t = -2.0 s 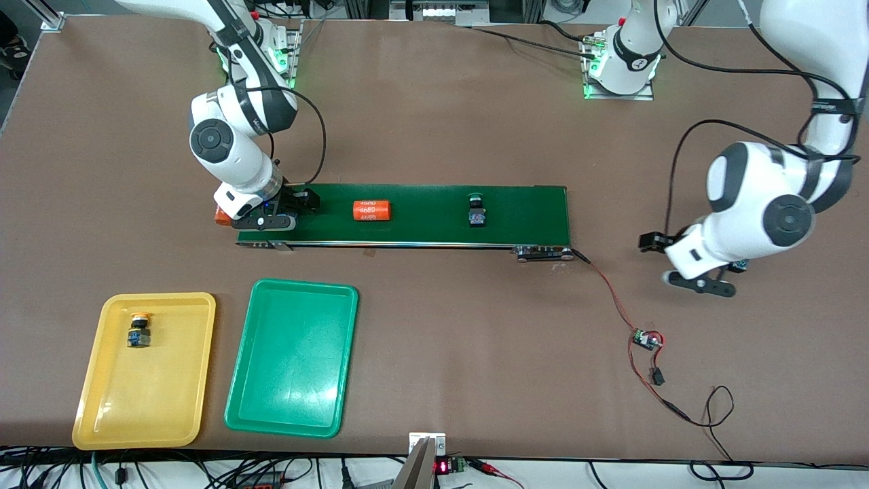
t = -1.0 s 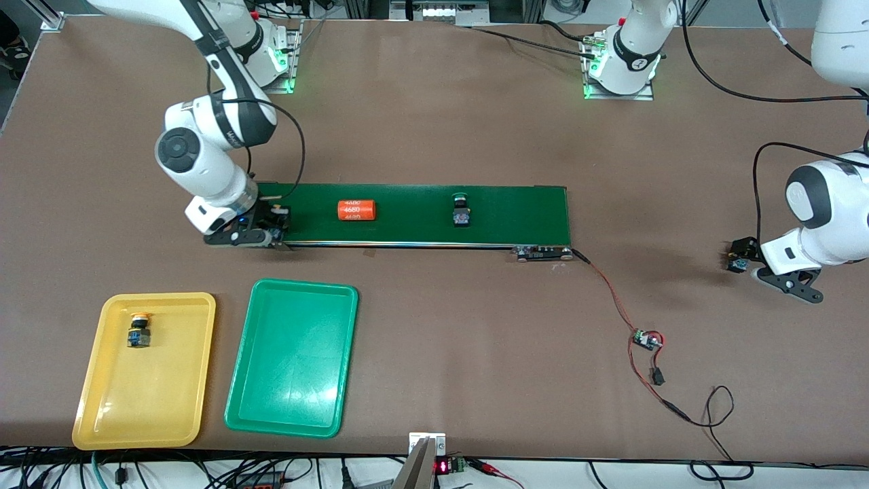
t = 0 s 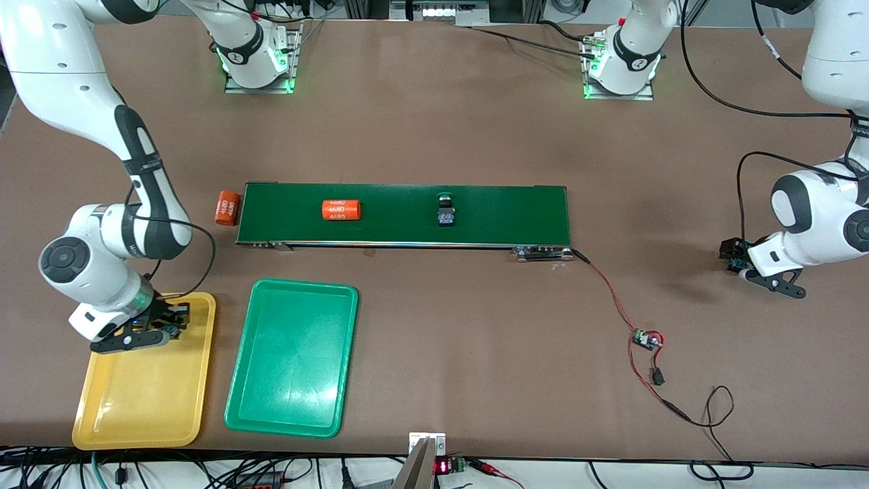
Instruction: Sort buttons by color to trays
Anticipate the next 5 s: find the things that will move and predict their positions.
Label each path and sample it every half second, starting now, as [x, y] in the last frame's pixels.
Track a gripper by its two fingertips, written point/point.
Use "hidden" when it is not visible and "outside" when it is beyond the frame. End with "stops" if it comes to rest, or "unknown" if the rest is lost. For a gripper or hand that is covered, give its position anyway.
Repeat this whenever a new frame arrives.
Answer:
orange cylinder: [341, 209] [333, 209] [324, 209] [316, 209] [307, 209] [298, 209] [290, 209] [282, 209] [274, 209] [266, 209] [258, 208]
green push button: [445, 211] [437, 211] [429, 211] [421, 211] [413, 211] [404, 211] [395, 211] [387, 211] [379, 211] [372, 211] hidden
green push button: [737, 259] [734, 261] [696, 254] [634, 241] [571, 228] [529, 220] [521, 219] [513, 219] [505, 219] [497, 219] [489, 219]
robot's left gripper: [723, 255]/[755, 267] [723, 263]/[738, 268] [681, 250]/[696, 257] [583, 229]/[599, 232] [527, 225]/[544, 227] [526, 219]/[561, 223] [593, 218]/[635, 219] [691, 178]/[740, 186] [743, 179]/[804, 187] [737, 186]/[797, 193] [722, 183]/[783, 192]
robot's right gripper: [164, 329]/[182, 326] [159, 334]/[177, 332] [161, 336]/[194, 331] [172, 291]/[214, 289] [256, 221]/[297, 220] [311, 198]/[350, 198] [342, 192]/[379, 194] [341, 194]/[378, 197] [338, 200]/[375, 203] [344, 204]/[380, 206] [349, 214]/[374, 215]

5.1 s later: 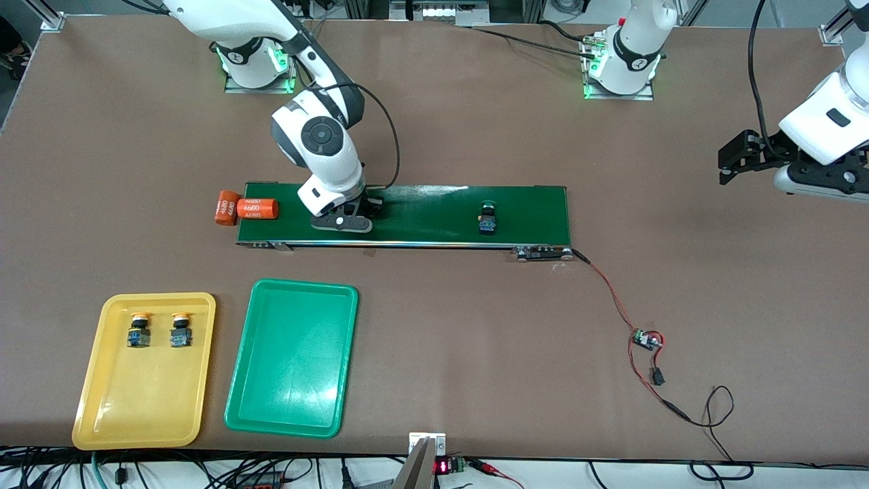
orange cylinder: [228, 208] [226, 208] [206, 207] [186, 206] [161, 205] [128, 204] [95, 202] [80, 201] [67, 200] [57, 200] [55, 200]
orange cylinder: [257, 208] [248, 208] [230, 215] [211, 221] [201, 226] [204, 229] stops
green push button: [487, 219] [479, 219] [471, 218] [462, 218] [453, 217] [444, 217] [435, 217] [426, 217] [417, 217] [411, 217] hidden
robot's right gripper: [350, 218]/[368, 219] [325, 257]/[342, 259] [275, 325]/[293, 325] [271, 346]/[288, 346] [268, 348]/[304, 346] [265, 319]/[305, 320] [300, 243]/[341, 247] [339, 216]/[378, 219] [350, 218]/[388, 220] [355, 216]/[393, 217] [368, 207]/[404, 208]

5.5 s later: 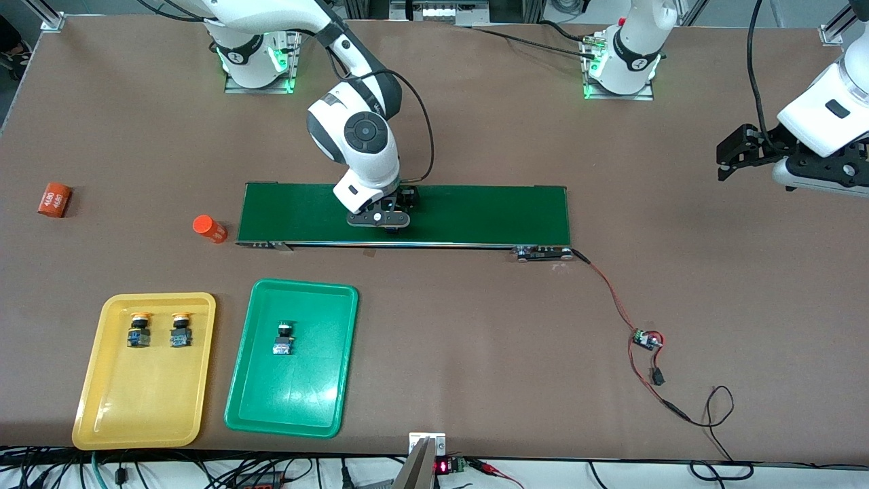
robot's right gripper: [368, 208]/[405, 209] [376, 214]/[403, 215] [366, 230]/[382, 232] [309, 276]/[327, 276] [275, 321]/[292, 320] [261, 338]/[278, 337] [273, 349]/[289, 348] [298, 346]/[318, 344] [289, 347]/[326, 342] [256, 330]/[298, 325] [173, 274]/[224, 268]

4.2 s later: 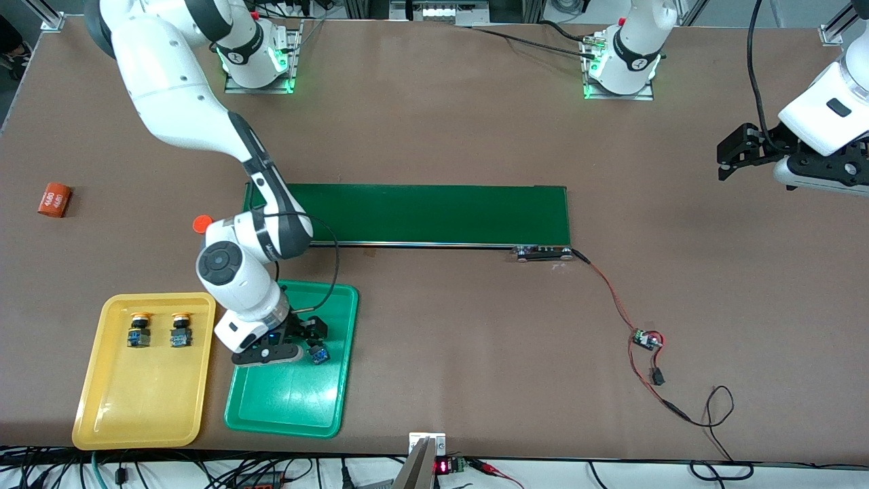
robot's right gripper: [280, 348]/[318, 343] [222, 309]/[268, 303] [148, 245]/[202, 241] [93, 198]/[150, 199] [89, 171]/[147, 168] [88, 170]/[146, 164] [82, 148]/[140, 144] stops

